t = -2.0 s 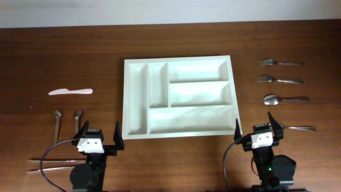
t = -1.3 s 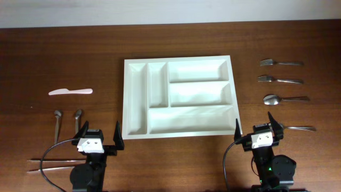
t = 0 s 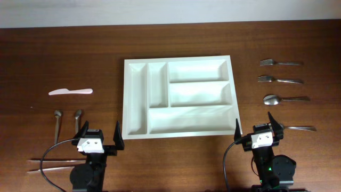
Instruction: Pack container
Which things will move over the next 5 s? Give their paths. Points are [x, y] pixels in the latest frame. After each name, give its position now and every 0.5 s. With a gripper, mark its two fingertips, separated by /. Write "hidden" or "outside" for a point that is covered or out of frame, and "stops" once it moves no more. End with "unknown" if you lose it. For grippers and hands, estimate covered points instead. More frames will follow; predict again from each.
robot's right gripper: [238, 119]/[267, 113] [242, 117]/[273, 112] [251, 92]/[285, 86] [312, 100]/[326, 130] [313, 117]/[319, 139] [302, 113]/[309, 137] [290, 123]/[297, 147] [291, 122]/[298, 145] [290, 123]/[296, 146] [292, 133]/[293, 136] [290, 132]/[290, 132]

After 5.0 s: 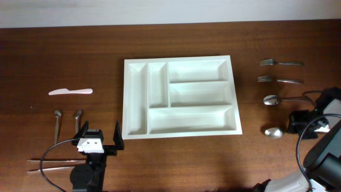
large metal spoon: [291, 130] [274, 92] [258, 87] stops
large metal spoon: [286, 99] [286, 99] [286, 99] [286, 99] [286, 99] [286, 99] [286, 99] [287, 101] [294, 89] [250, 59] [210, 64]
robot's right gripper: [290, 132]/[290, 132] [265, 84]/[265, 84] [242, 71]/[245, 81] [259, 76]/[265, 94] [283, 91]/[287, 110] [283, 95]/[287, 113] [284, 96]/[288, 114] [286, 103]/[287, 104] [291, 89]/[291, 89] [235, 59]/[235, 59] [209, 60]/[209, 62]

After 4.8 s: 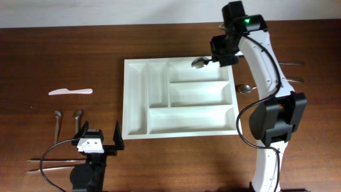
large metal spoon: [216, 59] [201, 72] [200, 77] stops
robot's right gripper: [214, 60]/[214, 60] [206, 63]/[208, 70] [241, 42]/[247, 65] [268, 59]/[278, 81] [254, 69]/[265, 88] [252, 78]/[262, 96] stops

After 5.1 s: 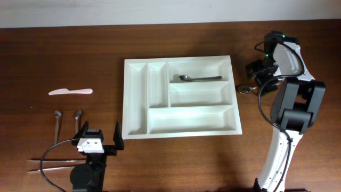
large metal spoon: [258, 87] [258, 87] [258, 87] [258, 86] [257, 85] [259, 82] [262, 77] [267, 69] [253, 61] [215, 62] [209, 67]
metal fork: hidden hidden hidden hidden hidden hidden hidden [292, 84] [285, 89] stops
robot's right gripper: [249, 78]/[260, 95] [249, 77]/[259, 95] [249, 76]/[259, 93] [250, 77]/[258, 91] [253, 83]/[255, 86] [254, 85]/[254, 85] [257, 81]/[257, 81] [261, 70]/[261, 70] [247, 62]/[247, 62] [209, 62]/[210, 63] [209, 68]/[209, 69]

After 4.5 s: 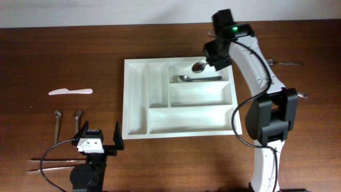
large metal spoon: [215, 62] [209, 67] [203, 72] [199, 76] stops
metal fork: [285, 89] [285, 89] [285, 89] [285, 89] [285, 89] [285, 89] [285, 89] [285, 89] [285, 89] [282, 88] [254, 73]
robot's right gripper: [209, 62]/[210, 63] [209, 68]/[209, 69] [206, 64]/[209, 74] [266, 65]/[269, 87] [292, 71]/[293, 93] [289, 75]/[289, 95] [287, 76]/[286, 96] [285, 79]/[284, 98] [285, 85]/[284, 91] [280, 88]/[280, 88] [256, 70]/[256, 70]

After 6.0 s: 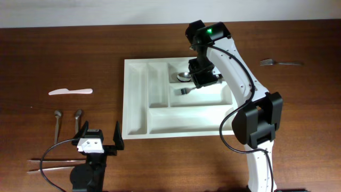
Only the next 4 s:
metal fork: [196, 87] [194, 98] stops
robot's right gripper: [198, 84]/[199, 87] [206, 65]/[217, 86] [270, 34]/[279, 57] [287, 35]/[296, 57] [284, 43]/[296, 62] [291, 51]/[291, 51] [287, 55]/[287, 55] [276, 52]/[276, 52] [276, 61]/[276, 61]

